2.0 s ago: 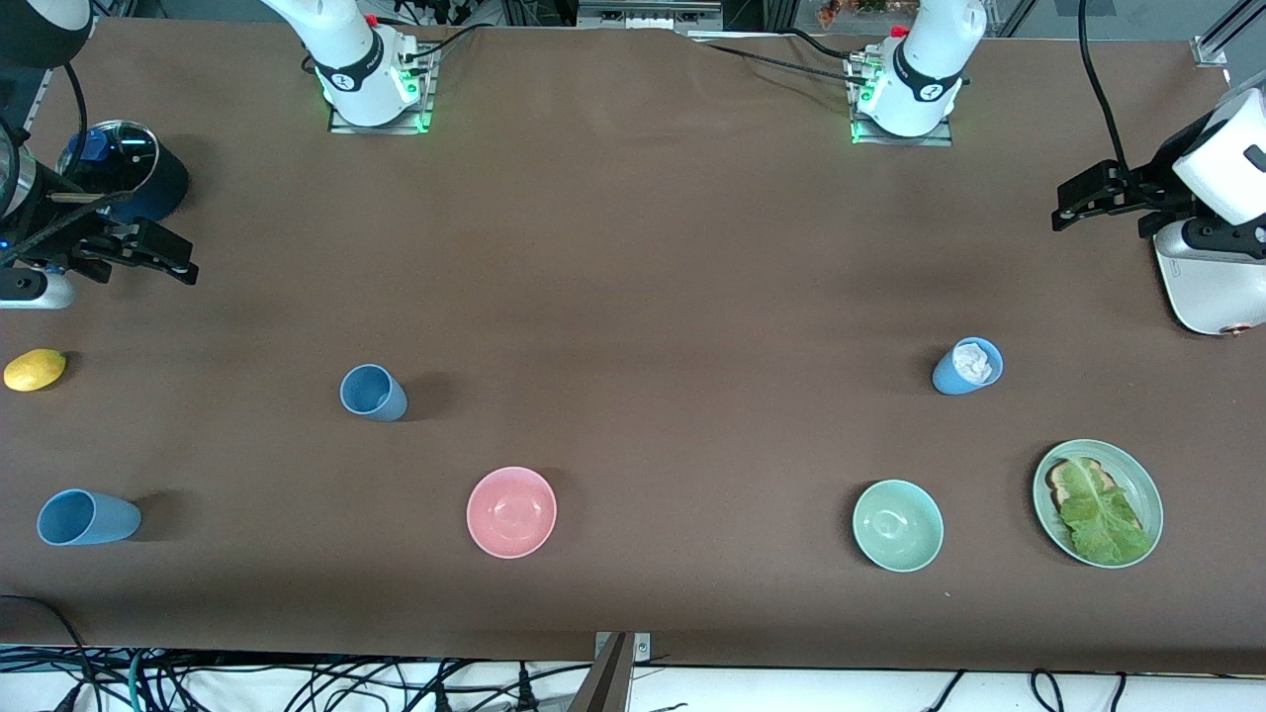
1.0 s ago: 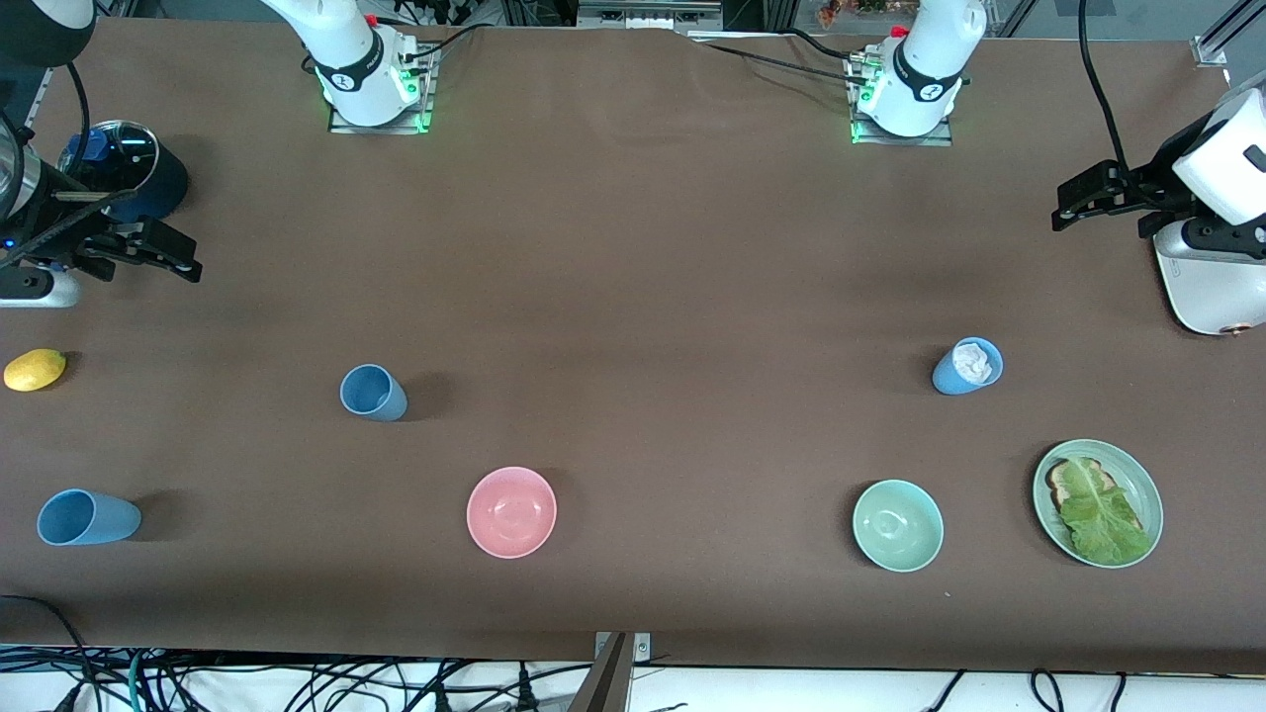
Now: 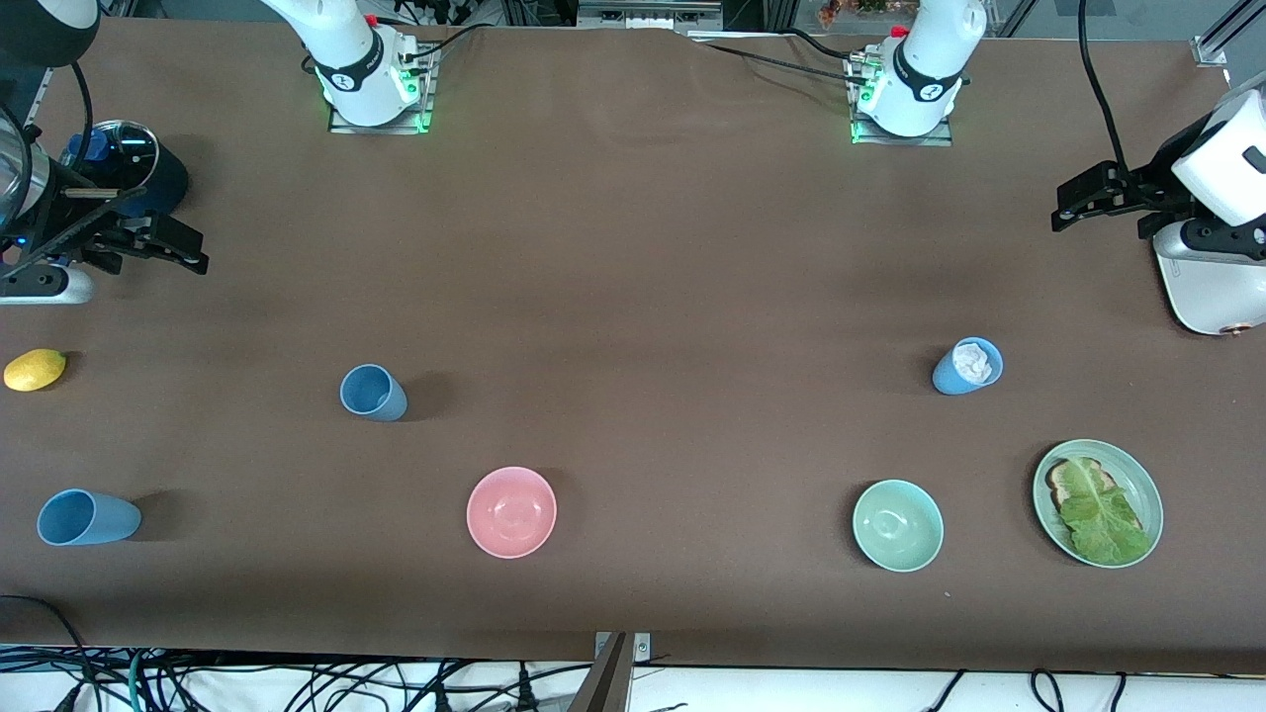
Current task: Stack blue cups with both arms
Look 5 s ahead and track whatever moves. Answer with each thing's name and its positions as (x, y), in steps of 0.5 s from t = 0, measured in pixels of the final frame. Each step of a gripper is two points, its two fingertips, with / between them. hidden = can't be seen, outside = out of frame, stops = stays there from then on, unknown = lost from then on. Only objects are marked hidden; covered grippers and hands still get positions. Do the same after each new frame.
robot's left gripper: (1057, 223)/(1137, 229) (1055, 225)/(1134, 232) (1055, 225)/(1134, 232) (1053, 227)/(1132, 234) (1053, 227)/(1132, 234) (1041, 240)/(1117, 247) (994, 303)/(1061, 310) (988, 334)/(1052, 339) (996, 371)/(1054, 377) (995, 379)/(1051, 388) (982, 377)/(1037, 386)
robot's right gripper: (122, 267)/(202, 267) (123, 267)/(202, 267) (123, 267)/(203, 267) (124, 267)/(203, 267) (124, 267)/(203, 267) (124, 268)/(204, 267) (127, 269)/(205, 267) (145, 280)/(222, 278) (163, 303)/(238, 301) (177, 317)/(249, 315) (185, 327)/(256, 325)

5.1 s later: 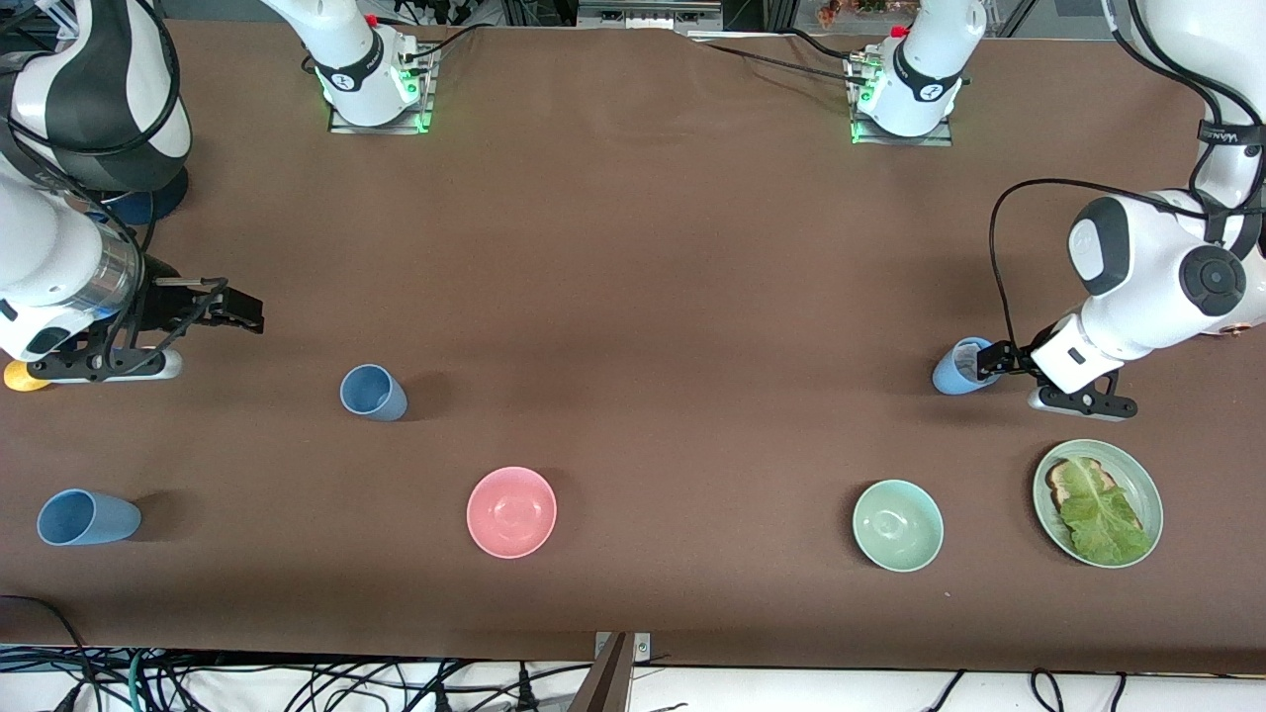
blue cup with white paper: (967, 366) (967, 366) (967, 366) (967, 366) (968, 366) (970, 365) (990, 347) (1024, 320) (995, 302) (864, 286) (724, 269)
robot's left gripper: (982, 374)/(1037, 383) (979, 365)/(1035, 375) (975, 362)/(1030, 373) (969, 364)/(1023, 374) (975, 374)/(1002, 379) (987, 374)/(991, 375) (1013, 356)/(1017, 357) (1069, 325)/(1073, 326) (1038, 316)/(1042, 317) (890, 290)/(894, 290) (737, 260)/(741, 259)
robot's right gripper: (186, 329)/(257, 326) (191, 335)/(261, 333) (202, 351)/(271, 349) (222, 369)/(288, 366) (242, 375)/(306, 371) (260, 381)/(323, 377) (278, 379)/(337, 375) (290, 384)/(347, 380) (299, 389)/(355, 386) stops

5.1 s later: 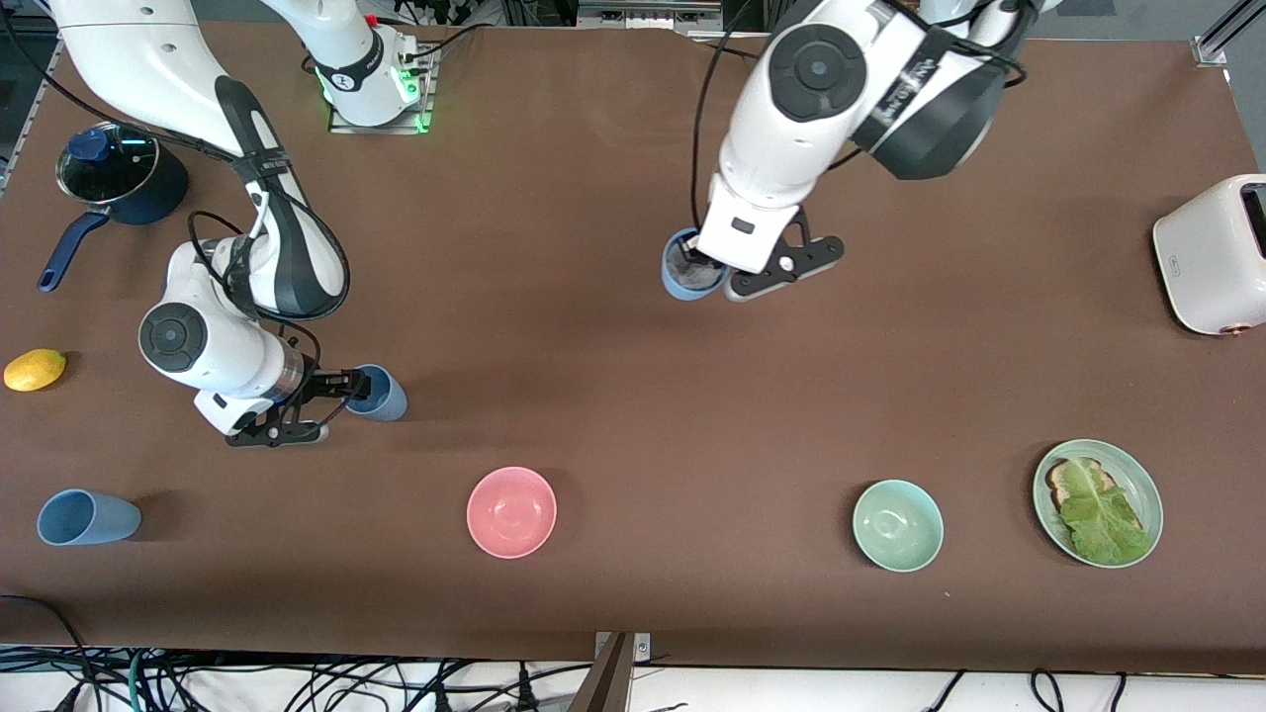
empty blue cup: (374, 392) (374, 392) (374, 392) (374, 392) (374, 392) (373, 392) (368, 394) (377, 388) (417, 376) (474, 357) (555, 332)
blue cup with white paper: (694, 265) (670, 308) (645, 352) (644, 373) stops
robot's left gripper: (717, 259)/(721, 258) (673, 290)/(676, 288) (656, 342)/(659, 341) (660, 368)/(662, 366) (662, 377)/(664, 376) (659, 381)/(670, 375) (643, 388)/(685, 366) (638, 387)/(688, 369) (667, 354)/(727, 342) (816, 328)/(887, 331) (963, 342)/(1036, 358)
robot's right gripper: (306, 397)/(360, 393) (310, 397)/(361, 394) (315, 397)/(360, 394) (328, 397)/(362, 394) (339, 397)/(360, 395) (348, 397)/(351, 396) (342, 398)/(345, 398) (333, 397)/(336, 396) (366, 386)/(369, 385) (442, 364)/(446, 364) (524, 329)/(527, 330)

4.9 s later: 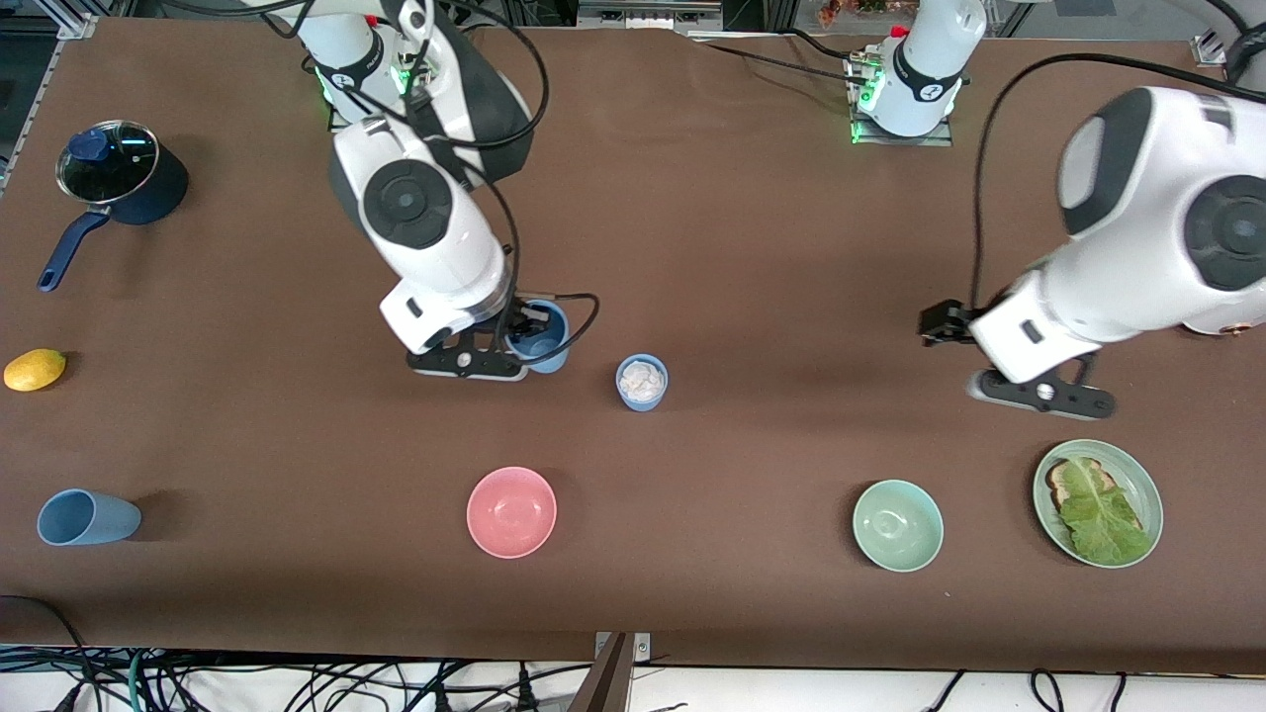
empty blue cup: (538, 336) (614, 318) (637, 328) (639, 339) (643, 352) (643, 359) (643, 363) stops
robot's left gripper: (929, 337)/(1001, 352) (1064, 333)/(1143, 346) (1117, 290)/(1198, 291) (1103, 230)/(1185, 228) (1102, 221)/(1184, 220) (1121, 200)/(1205, 199) (1091, 207)/(1171, 205) (1083, 191)/(1163, 189) (1079, 188)/(1158, 187) stops
robot's right gripper: (508, 336)/(512, 337) (589, 309)/(593, 309) (609, 320)/(613, 321) (610, 332)/(614, 333) (618, 343)/(621, 344) (618, 351)/(621, 352) (616, 353)/(619, 354) (615, 362)/(618, 363) (613, 363)/(616, 364) (611, 361)/(617, 363) (587, 359)/(629, 371)

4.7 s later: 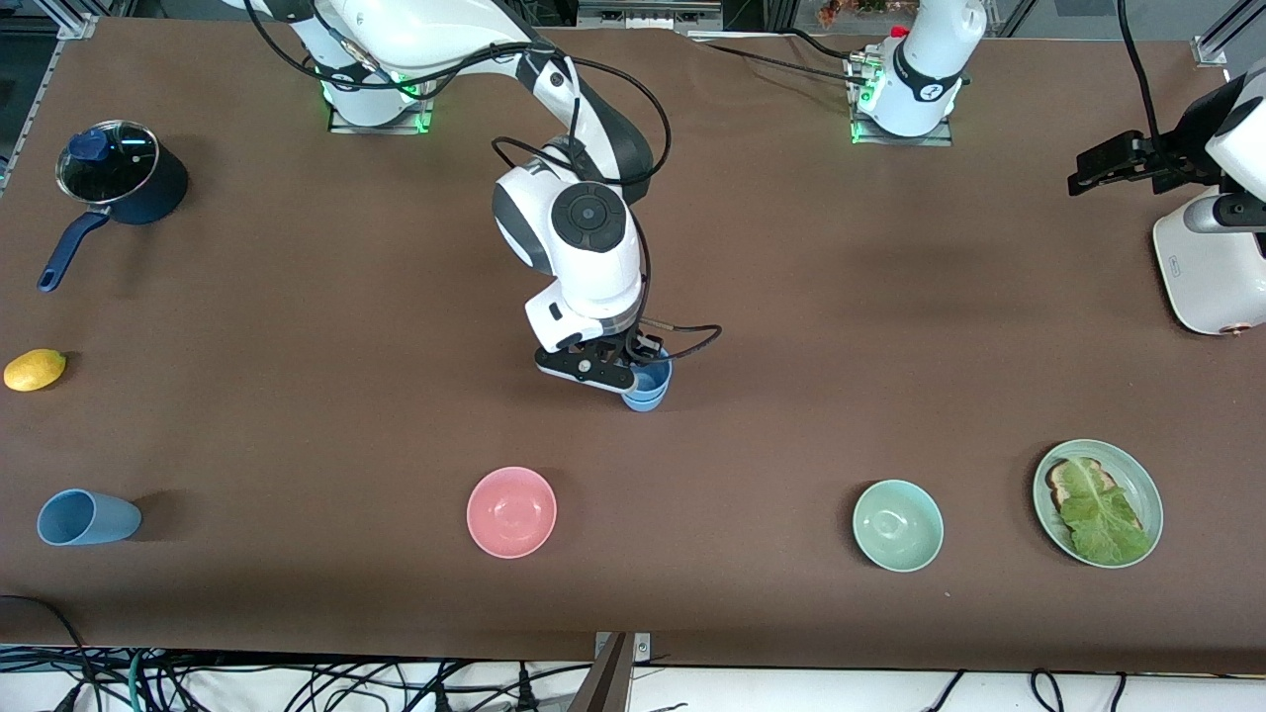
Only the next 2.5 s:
robot's right gripper: (604, 360)/(624, 366) (532, 358)/(594, 372) (372, 341)/(444, 344) (213, 269)/(291, 267) (166, 247)/(245, 241) (157, 243)/(238, 236)

